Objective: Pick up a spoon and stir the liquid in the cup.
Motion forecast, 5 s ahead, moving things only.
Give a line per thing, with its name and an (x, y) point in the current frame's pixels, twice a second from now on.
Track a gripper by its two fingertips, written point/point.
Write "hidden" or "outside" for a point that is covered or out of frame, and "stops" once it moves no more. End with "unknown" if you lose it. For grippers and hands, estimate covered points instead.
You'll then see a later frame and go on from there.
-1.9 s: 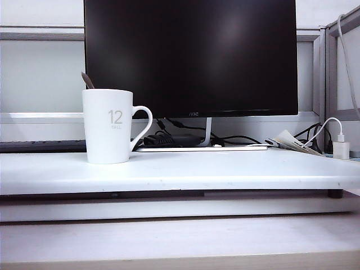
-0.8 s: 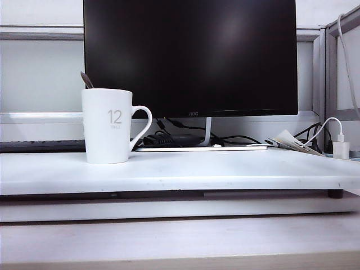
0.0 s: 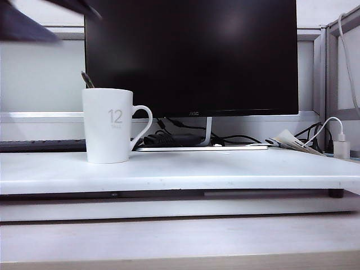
metal spoon: (103, 114) (103, 114) (103, 114) (103, 114) (103, 114) (103, 114) (104, 114) (118, 86) (121, 77) (120, 90) (116, 95)
robot's left gripper: (60, 44)/(95, 20) (9, 70)/(52, 66) (17, 90)/(56, 79) (18, 86)/(58, 75) (27, 82)/(64, 68) (38, 92)/(74, 79) (39, 92)/(74, 78) (51, 82)/(85, 68) (70, 90)/(103, 77) (65, 83)/(99, 72) (62, 86)/(96, 77)
robot's right gripper: outside (102, 2)/(127, 29) (75, 51)/(99, 67) (76, 75)/(95, 82) (75, 73)/(91, 77) (70, 85)/(79, 87) (76, 85)/(77, 85) (106, 45)/(107, 45) (114, 28)/(114, 28) (111, 51)/(112, 51) (109, 56)/(110, 57)

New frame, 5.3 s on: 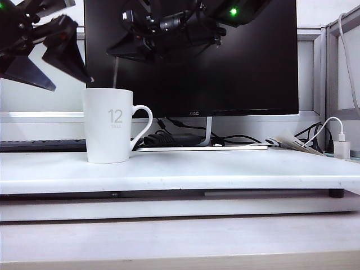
metal spoon: (114, 95) (118, 110) (116, 109) (115, 107) (116, 107) (115, 108) (112, 100) (113, 108) (110, 102) (108, 99) (110, 103)
robot's left gripper: (57, 91)/(92, 84) (56, 91)/(90, 85) (56, 91)/(90, 85) (56, 91)/(90, 85) (56, 90)/(90, 84) (54, 90)/(89, 84) (52, 90)/(88, 85) (52, 90)/(87, 85) (52, 89)/(88, 84) (52, 88)/(87, 83) (49, 74)/(85, 69)
robot's right gripper: (105, 52)/(106, 52) (111, 75)/(112, 75) (100, 55)/(101, 55) (105, 73)/(106, 74) (98, 53)/(98, 54) (105, 73)/(106, 74) (99, 54)/(100, 54) (100, 69)/(100, 69) (103, 59)/(103, 60) (99, 71)/(100, 72) (103, 64)/(103, 64)

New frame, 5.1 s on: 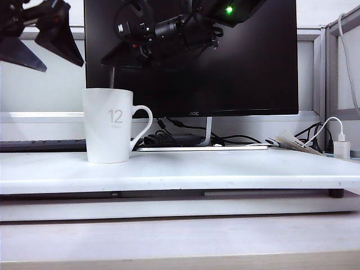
metal spoon: (111, 103) (116, 110) (110, 114) (98, 115) stops
robot's left gripper: (48, 72)/(84, 66) (46, 63)/(82, 57) (36, 49)/(73, 43) outside outside outside outside outside outside outside outside
robot's right gripper: (100, 62)/(101, 62) (92, 58)/(106, 67) (95, 35)/(117, 50) outside outside outside (327, 35)/outside (351, 112)/(352, 112) (352, 107)/(354, 108) outside outside

